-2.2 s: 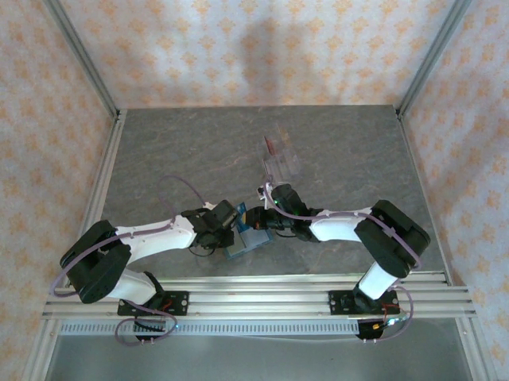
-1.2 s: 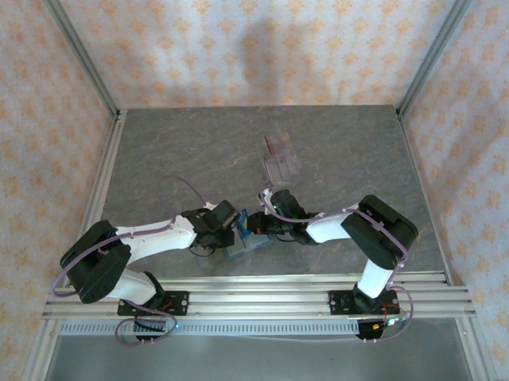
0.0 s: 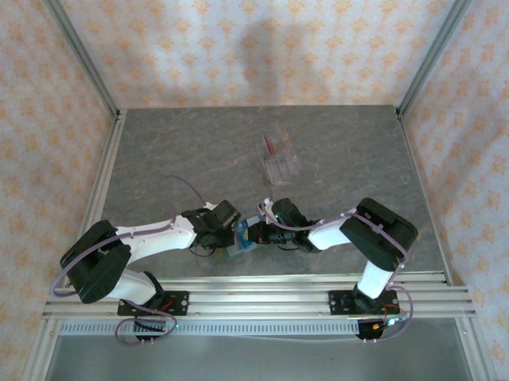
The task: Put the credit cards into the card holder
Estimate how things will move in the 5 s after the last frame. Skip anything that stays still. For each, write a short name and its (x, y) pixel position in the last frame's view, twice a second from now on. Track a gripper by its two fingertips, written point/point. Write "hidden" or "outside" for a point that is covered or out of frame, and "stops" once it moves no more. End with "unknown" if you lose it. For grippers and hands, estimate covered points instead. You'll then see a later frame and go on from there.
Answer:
robot's left gripper: (223, 239)/(227, 239) (223, 239)/(227, 239) (223, 239)/(227, 238) (220, 230)/(225, 229) (218, 234)/(223, 233) (220, 237)/(225, 236) (220, 239)/(225, 238) (220, 240)/(224, 239) (221, 239)/(225, 238) (222, 239)/(225, 239) (226, 244)/(229, 244)
robot's right gripper: (246, 235)/(246, 235) (244, 236)/(244, 236) (238, 239)/(238, 239) (237, 238)/(240, 238) (238, 240)/(244, 239) (236, 241)/(244, 240) (238, 240)/(247, 239) (240, 236)/(248, 234) (245, 235)/(247, 235) (247, 232)/(247, 232) (249, 234)/(249, 234)

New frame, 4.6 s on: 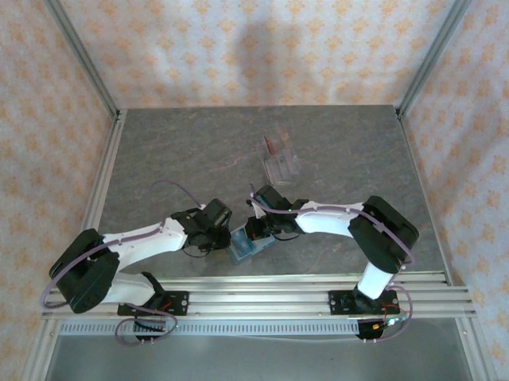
blue credit card: (243, 242) (243, 243) (246, 242) (247, 241) (253, 238) stops
teal card holder with clear sleeves: (250, 241) (250, 241) (254, 240) (257, 240) (265, 240) stops
robot's left gripper: (223, 242)/(226, 241) (226, 244)/(229, 244) (229, 243)/(232, 243) (230, 241)/(232, 241) (239, 233)/(240, 233) stops
robot's right gripper: (248, 233)/(248, 233) (249, 235)/(249, 235) (243, 235)/(243, 235) (259, 223)/(259, 223) (275, 228)/(275, 228) (270, 220)/(276, 219) (271, 227)/(277, 226) (274, 230)/(281, 228) (273, 228)/(276, 228) (274, 228)/(274, 228) (260, 227)/(260, 227)

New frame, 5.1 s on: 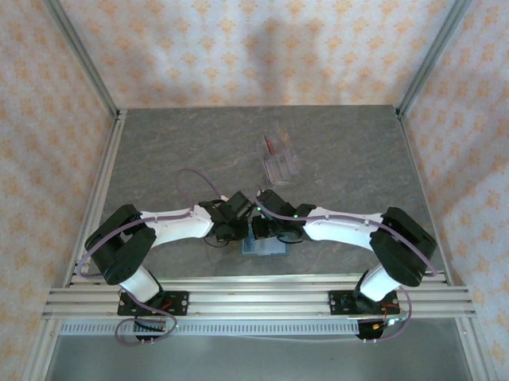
robot's left gripper: (239, 233)/(240, 233) (239, 234)/(240, 233) (227, 235)/(229, 234) (216, 232)/(224, 230) (213, 235)/(224, 233) (216, 239)/(229, 237) (224, 236)/(237, 235) (230, 235)/(243, 234) (233, 235)/(244, 235) stops
robot's right gripper: (255, 227)/(257, 227) (248, 230)/(255, 230) (237, 230)/(245, 230) (232, 232)/(239, 233) (231, 226)/(239, 226) (246, 225)/(247, 225) (245, 239)/(247, 239) (255, 207)/(261, 206) (270, 165)/(278, 164) (265, 163)/(272, 162) (262, 173)/(269, 172)

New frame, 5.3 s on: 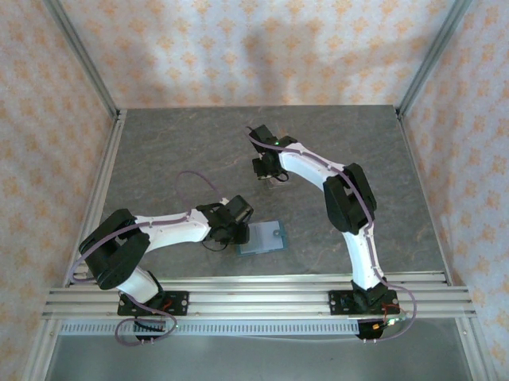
pale pink credit card: (267, 173) (265, 173) (263, 173) (268, 193) (267, 211) (264, 218) (261, 222) (258, 227) (255, 231) (253, 234) (251, 237)
robot's right gripper: (264, 173)/(268, 172) (268, 171)/(268, 171) (263, 161)/(263, 161) (274, 189)/(274, 189) (272, 216)/(272, 216) (267, 220)/(267, 220) (264, 222)/(264, 222) (263, 227)/(263, 227) (263, 237)/(263, 237) (262, 240)/(262, 240) (257, 239)/(257, 239)

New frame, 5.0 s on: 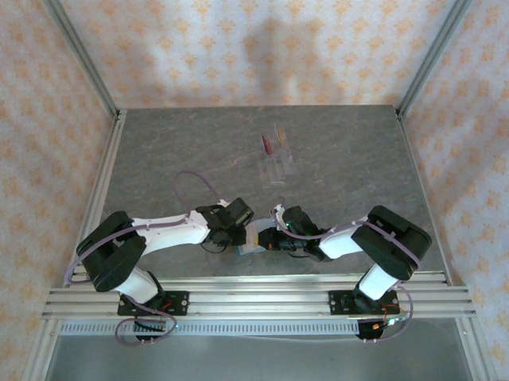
robot's left gripper: (233, 238)/(241, 237) (234, 232)/(234, 232) (231, 240)/(231, 240) stops
robot's right gripper: (257, 239)/(257, 239) (255, 239)/(255, 239) (253, 239)/(253, 239) (250, 240)/(250, 240) (250, 238)/(257, 237) (254, 226)/(262, 223) (261, 230)/(269, 226) (262, 227)/(266, 225) (263, 225)/(263, 225) (257, 228)/(257, 228) (253, 225)/(259, 223)

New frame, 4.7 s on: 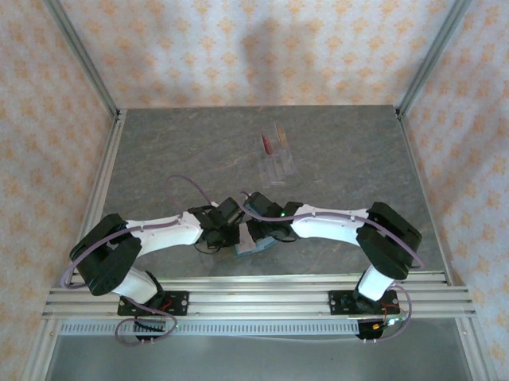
robot's right gripper: (255, 227)/(257, 227) (252, 223)/(259, 221) (259, 225)/(267, 221) (259, 226)/(267, 221) (262, 222)/(262, 222) (255, 221)/(255, 221) (245, 227)/(246, 227) (241, 232)/(246, 231) (242, 231)/(250, 230) (243, 233)/(254, 233) (244, 234)/(257, 233)

